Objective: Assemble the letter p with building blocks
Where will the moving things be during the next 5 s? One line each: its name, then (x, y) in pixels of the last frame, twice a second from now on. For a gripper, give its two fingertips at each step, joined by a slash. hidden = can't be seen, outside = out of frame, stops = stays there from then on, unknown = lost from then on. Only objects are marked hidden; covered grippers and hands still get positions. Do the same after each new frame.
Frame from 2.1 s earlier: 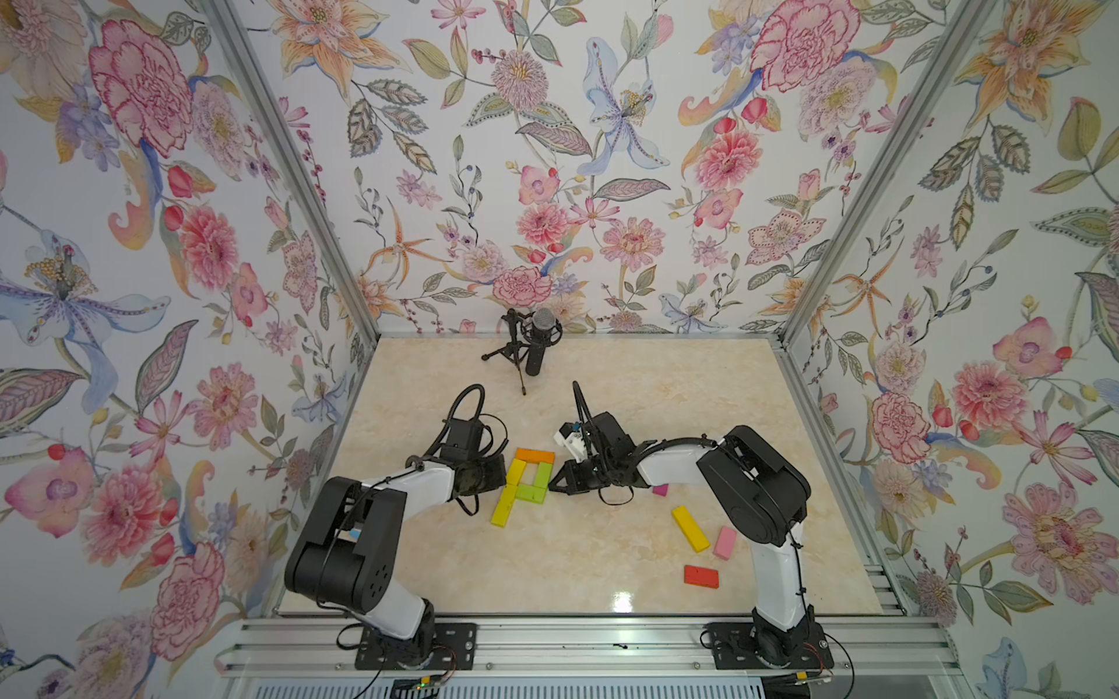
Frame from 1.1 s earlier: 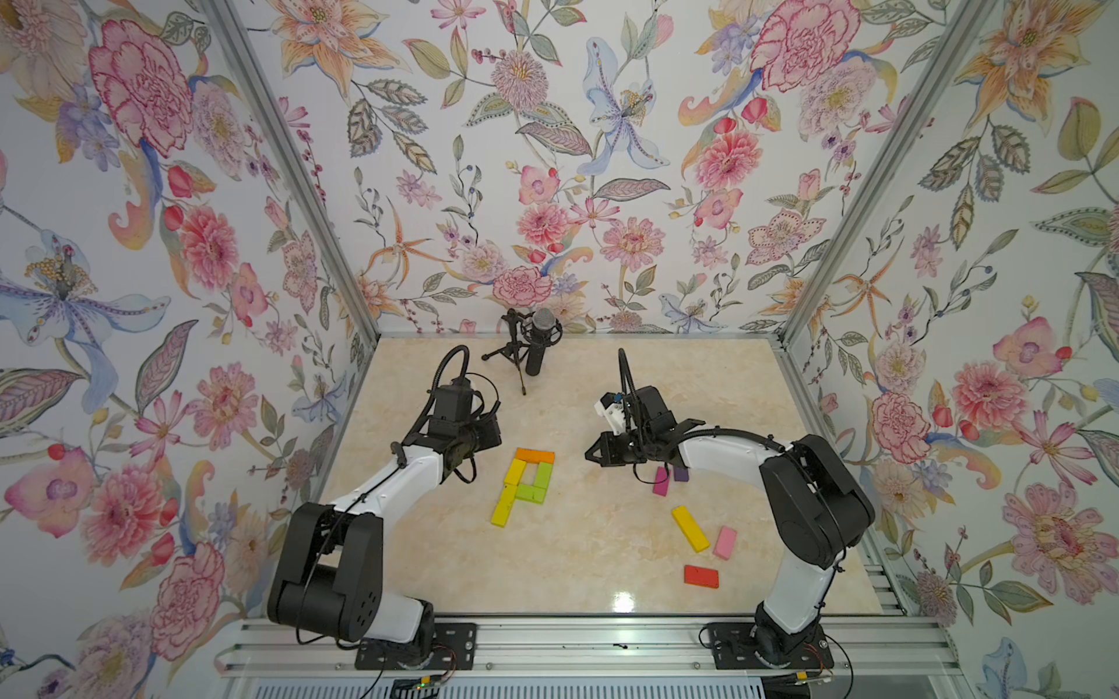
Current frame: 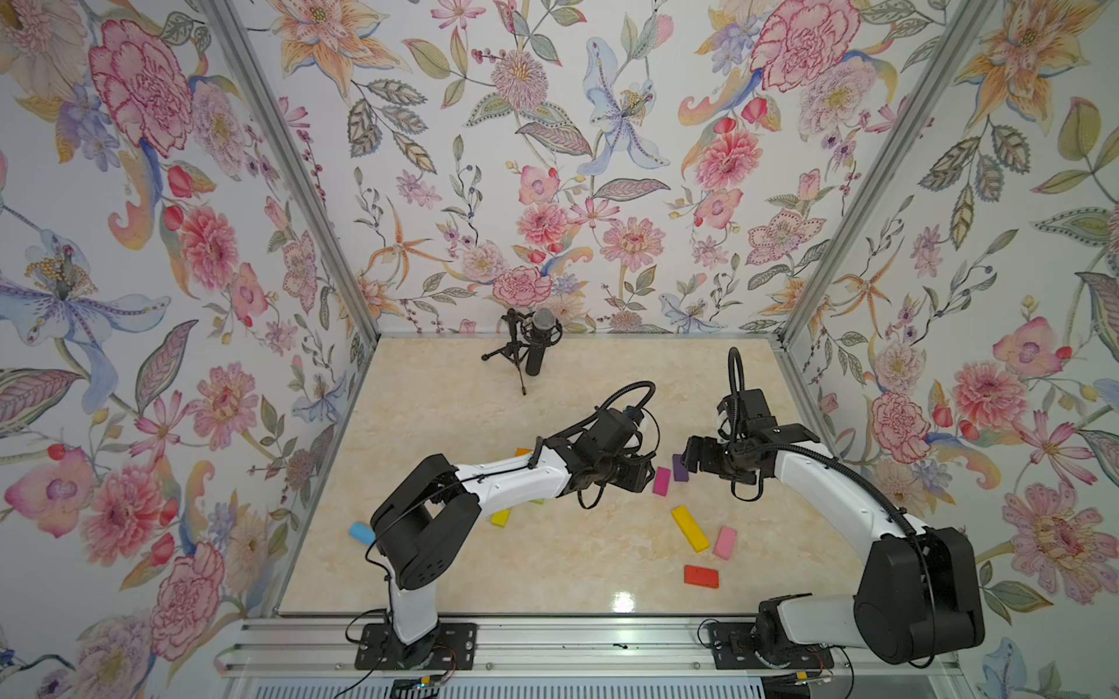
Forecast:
long yellow block: (691, 528) (691, 528) (691, 528) (691, 528) (677, 520) (662, 508) (633, 449) (636, 445) (633, 441) (633, 444) (633, 452)
robot's left gripper: (634, 467)/(654, 474) (622, 456)/(643, 463) (606, 441)/(627, 444) (592, 438)/(612, 440) (586, 443)/(606, 446) (579, 444)/(600, 447) (553, 439)/(575, 440) (528, 445)/(550, 444) (522, 448)/(544, 447) stops
robot's right gripper: (683, 462)/(722, 470) (672, 486)/(712, 489) (667, 517)/(712, 511) (671, 534)/(702, 530) (674, 528)/(680, 528) (656, 503)/(665, 502) (629, 448)/(637, 446) (632, 449)/(638, 443) (632, 442)/(633, 434) (630, 442)/(629, 433) (633, 458)/(631, 444)

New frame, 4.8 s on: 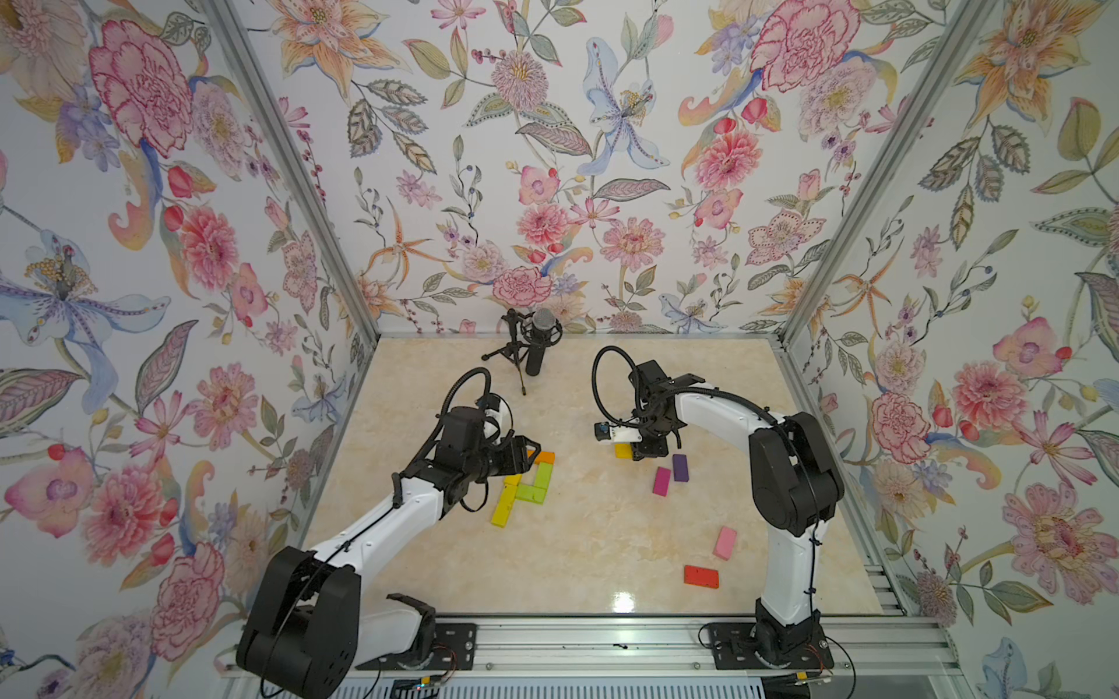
magenta block: (661, 481) (661, 481) (661, 481) (661, 481) (661, 481) (661, 481) (661, 481) (661, 481) (659, 481) (655, 481) (636, 476)
robot's right gripper: (634, 454)/(633, 446) (632, 462)/(630, 443) (623, 432)/(628, 404) (629, 425)/(659, 415) (656, 453)/(692, 452) (651, 474)/(684, 476) (647, 474)/(677, 477) (647, 482)/(670, 484) (651, 484)/(664, 485) (649, 487)/(660, 488) (630, 477)/(641, 477)

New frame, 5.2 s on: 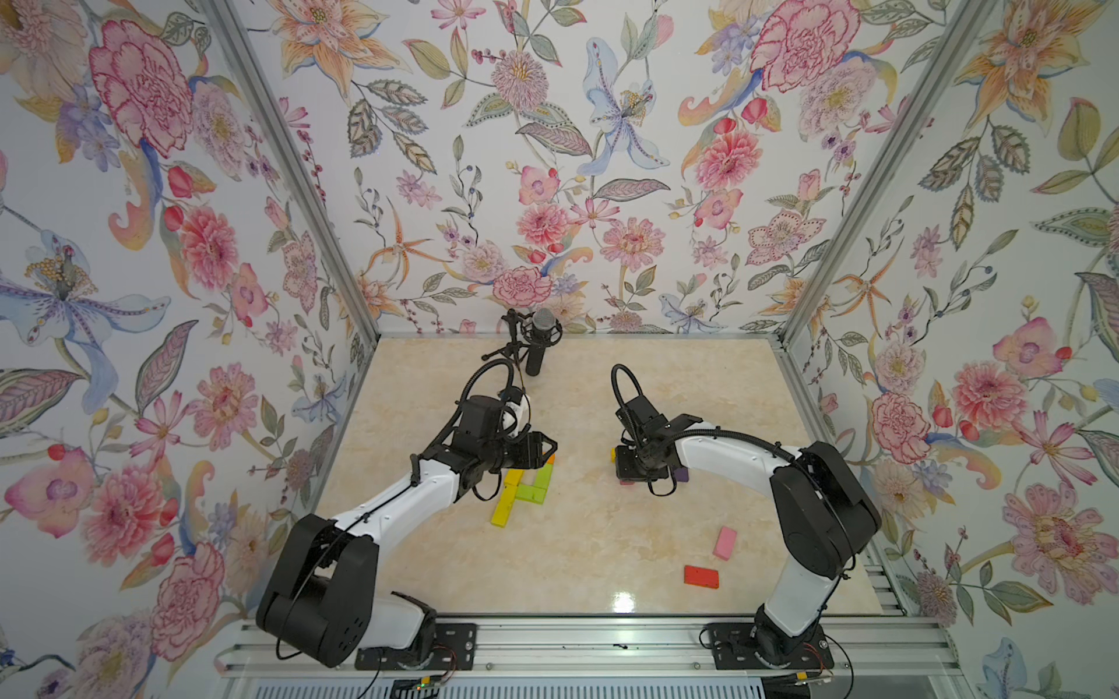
robot's left gripper: (536, 446)/(557, 446) (554, 448)/(572, 448) (539, 441)/(557, 441) (526, 441)/(545, 441) (526, 443)/(545, 442) (526, 444)/(544, 443) (526, 444)/(544, 443) (578, 469)/(594, 471) (604, 476)/(609, 476) stops
robot's right gripper: (621, 473)/(632, 473) (613, 477)/(624, 477) (615, 482)/(626, 483) (614, 482)/(625, 483) (613, 480)/(624, 481) (608, 477)/(626, 479) (613, 483)/(635, 485) (646, 468)/(658, 470) (655, 480)/(656, 480) (646, 481)/(646, 482) (639, 485)/(640, 485)

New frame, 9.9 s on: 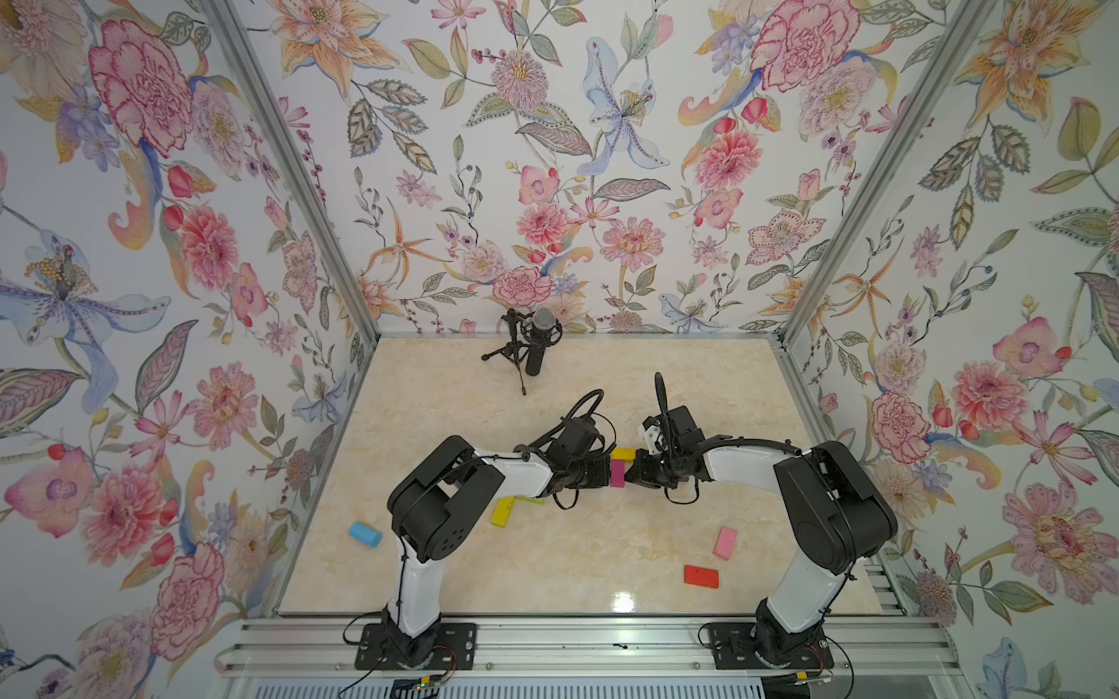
purple block: hidden hidden hidden (680, 467) (680, 467) (680, 467) (680, 467) (679, 468) (678, 475) (673, 485) (666, 489)
robot's left gripper: (610, 475)/(610, 475) (593, 470)/(594, 470) (631, 427)/(632, 427) (664, 452)/(664, 452) (675, 449)/(675, 449) (670, 457)/(670, 457) (673, 461)/(674, 461) (673, 464)/(673, 465) (670, 477)/(671, 477) (663, 486)/(664, 487) (651, 496)/(651, 496)
robot's right gripper: (626, 479)/(627, 479) (630, 482)/(631, 483) (685, 451)/(686, 451) (709, 464)/(710, 464) (700, 473)/(700, 473) (694, 474)/(694, 475) (689, 471)/(690, 471) (688, 469)/(688, 470) (687, 476)/(688, 476) (680, 485)/(681, 485) (673, 493)/(673, 494)

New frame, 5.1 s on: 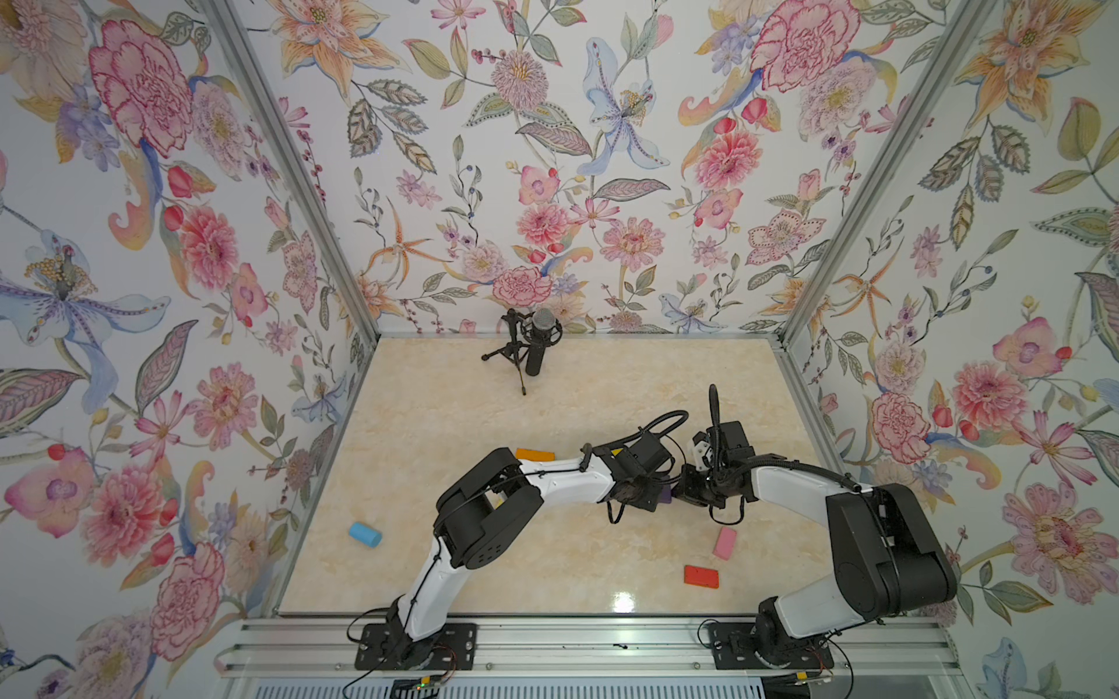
robot's left gripper: (648, 495)/(648, 495) (645, 488)/(646, 488) (645, 488)/(646, 488) (645, 487)/(645, 487) (642, 493)/(643, 493) (641, 487)/(642, 487) (639, 483)/(640, 483) (640, 483)/(640, 483) (640, 483)/(640, 483) (640, 483)/(640, 483) (629, 477)/(629, 477)

